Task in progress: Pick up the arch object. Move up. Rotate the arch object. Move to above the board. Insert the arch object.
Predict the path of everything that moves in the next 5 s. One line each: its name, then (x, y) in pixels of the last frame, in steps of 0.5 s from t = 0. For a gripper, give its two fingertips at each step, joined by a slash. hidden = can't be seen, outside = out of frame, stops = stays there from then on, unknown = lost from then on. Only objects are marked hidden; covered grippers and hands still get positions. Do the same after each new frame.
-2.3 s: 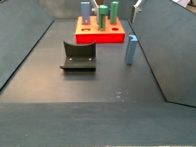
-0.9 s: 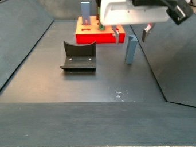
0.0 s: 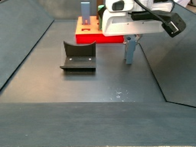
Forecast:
blue arch peg: (130, 49) (131, 50) (131, 49) (131, 40) (131, 26) (130, 12) (128, 8) (125, 24) (123, 38) (122, 43) (121, 46)
gripper: (125, 50)/(135, 49) (126, 50)/(136, 50) (125, 51)/(135, 50) (127, 40)/(137, 40) (123, 26)/(134, 26) (121, 9)/(134, 8) (122, 6)/(134, 6) (120, 25)/(131, 25) (118, 39)/(128, 39) (112, 49)/(130, 49) (111, 40)/(133, 40)

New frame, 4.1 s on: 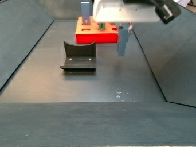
blue arch peg: (122, 41) (121, 44) (120, 47) (119, 50) (119, 50) (119, 50) (119, 50) (119, 50) (119, 50) (119, 49) (116, 40)
gripper: (117, 41)/(127, 41) (110, 49)/(132, 49) (111, 37)/(134, 37) (112, 29)/(137, 32) (113, 28)/(136, 34) (115, 27)/(134, 35) (119, 26)/(131, 36) (122, 26)/(127, 36) (121, 34)/(126, 45) (121, 45)/(123, 52) (118, 36)/(120, 41)

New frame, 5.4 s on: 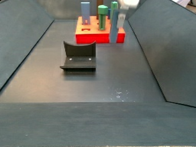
blue arch peg: (115, 26) (114, 10) hidden hidden hidden hidden hidden hidden hidden hidden hidden
gripper: (118, 23)/(119, 27) (118, 4)/(120, 6) outside outside outside outside outside outside outside outside outside

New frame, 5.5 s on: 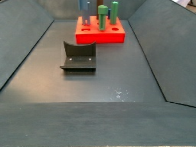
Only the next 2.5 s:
blue arch peg: (83, 1) (82, 9) (84, 15) (85, 19) (85, 21) (85, 22)
gripper: outside (77, 8)/(86, 8) (80, 14)/(88, 14) (81, 17)/(89, 17) (81, 18)/(89, 18) (82, 21)/(89, 21)

